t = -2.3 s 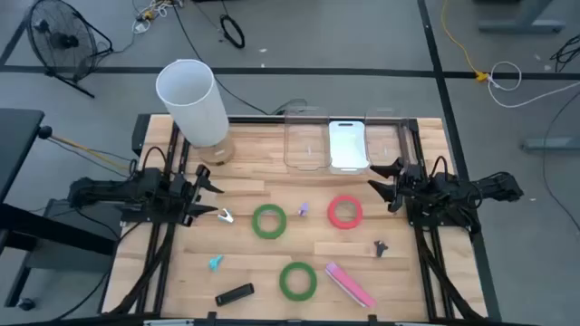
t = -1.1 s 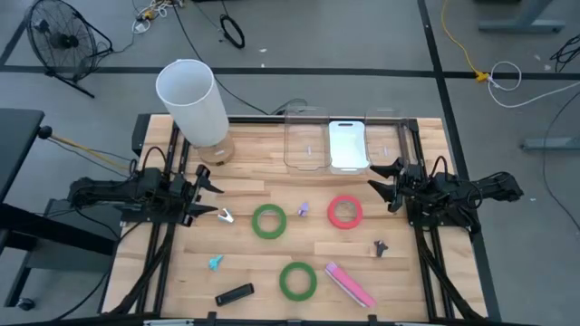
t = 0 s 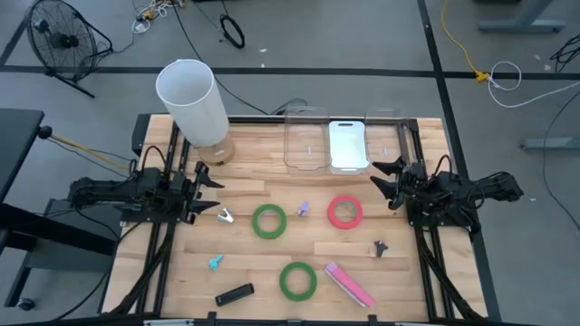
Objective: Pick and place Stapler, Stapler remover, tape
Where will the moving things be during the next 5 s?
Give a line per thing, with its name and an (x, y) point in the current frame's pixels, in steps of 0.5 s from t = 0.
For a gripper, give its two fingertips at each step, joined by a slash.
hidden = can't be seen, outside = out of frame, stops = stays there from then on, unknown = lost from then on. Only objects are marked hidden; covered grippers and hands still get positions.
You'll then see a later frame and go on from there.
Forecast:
red tape roll: (344, 212) (344, 212) (344, 212) (344, 212) (344, 212) (344, 212) (344, 212) (345, 212) (346, 211) (345, 207) (347, 182)
robot's right gripper: (370, 177)/(372, 163) (384, 161)/(384, 151) (365, 170)/(367, 161) (329, 188)/(335, 176) (334, 213)/(338, 201) (341, 225)/(345, 215) (341, 226)/(345, 214) (337, 229)/(341, 217) (338, 230)/(343, 218) (340, 224)/(341, 221) (339, 201)/(340, 198)

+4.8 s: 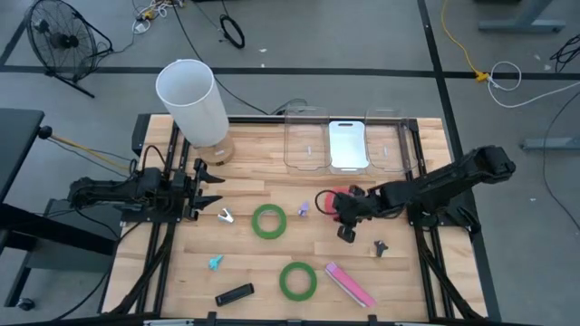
red tape roll: (342, 205) (363, 157) (385, 137) (388, 139) (386, 144) stops
robot's right gripper: (335, 219)/(336, 215) (356, 168)/(358, 165) (370, 146)/(372, 143) (379, 141)/(382, 140) (377, 142)/(381, 141) (374, 141)/(386, 136) (347, 156)/(351, 149) (353, 211)/(357, 203) (373, 238)/(381, 233) (377, 252)/(388, 248) (377, 254)/(388, 250)

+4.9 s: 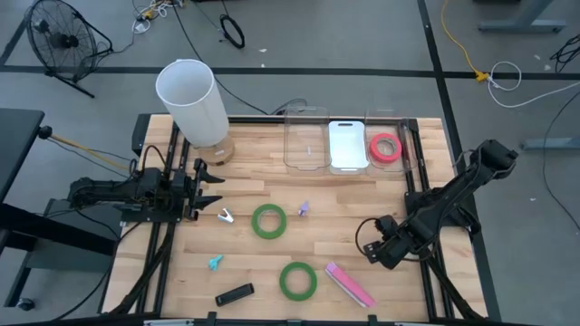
robot's right gripper: (377, 254)/(388, 250) (377, 253)/(390, 251) (375, 249)/(388, 247) (377, 246)/(383, 244) (373, 215)/(379, 213) (354, 157)/(359, 155) (351, 135)/(356, 133) (346, 138)/(351, 135) (340, 139)/(352, 134) (320, 167)/(327, 159) (314, 200)/(320, 188)

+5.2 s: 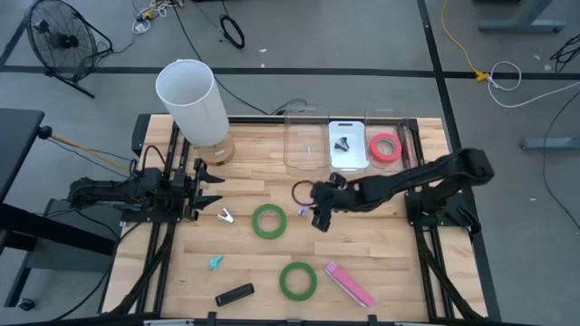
robot's right gripper: (310, 207)/(315, 195) (304, 214)/(308, 201) (302, 215)/(306, 203) (300, 215)/(305, 203) (301, 212)/(304, 203) (303, 208)/(303, 208) (301, 200)/(301, 200) (301, 206)/(303, 201) (296, 209)/(302, 194) stops

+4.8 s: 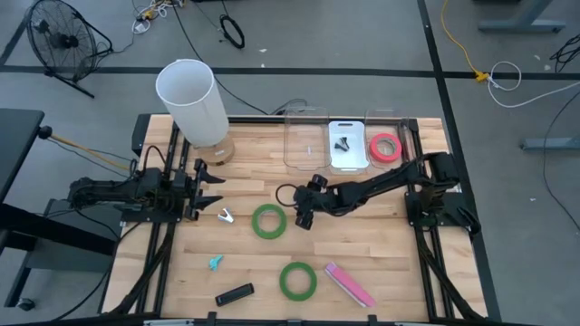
lavender staple remover: hidden hidden (298, 225) (301, 234) (301, 234) (301, 234) (301, 234) (302, 233) (300, 225) (316, 203) (337, 163)
robot's right gripper: (294, 207)/(301, 192) (297, 206)/(303, 193) (301, 203)/(301, 203) (300, 215)/(301, 214) (308, 242)/(310, 229) (305, 239)/(311, 223) (301, 243)/(307, 228) (302, 238)/(306, 229) (304, 233)/(305, 231) (320, 203)/(321, 201) (341, 159)/(342, 157)

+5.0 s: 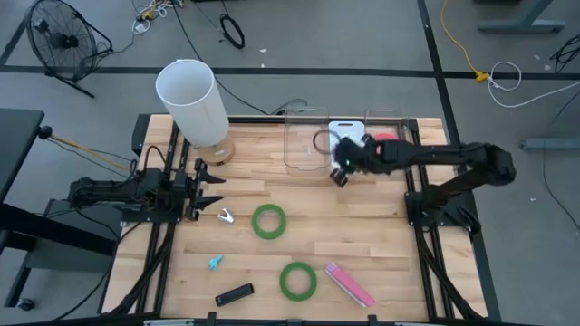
lavender staple remover: (337, 163) (348, 146) (352, 157) stops
robot's left gripper: (225, 182)/(223, 197) (225, 182)/(223, 197) (225, 182)/(223, 197) (225, 181)/(222, 196) (228, 176)/(226, 190) (258, 205)/(253, 220) (269, 230)/(264, 244) (269, 224)/(265, 237) (263, 226)/(260, 239) (264, 230)/(261, 241) (278, 232)/(276, 237)
robot's right gripper: (341, 159)/(342, 157) (349, 141)/(351, 139) (349, 148)/(358, 140) (347, 147)/(357, 139) (337, 144)/(345, 137) (327, 140)/(334, 133) stops

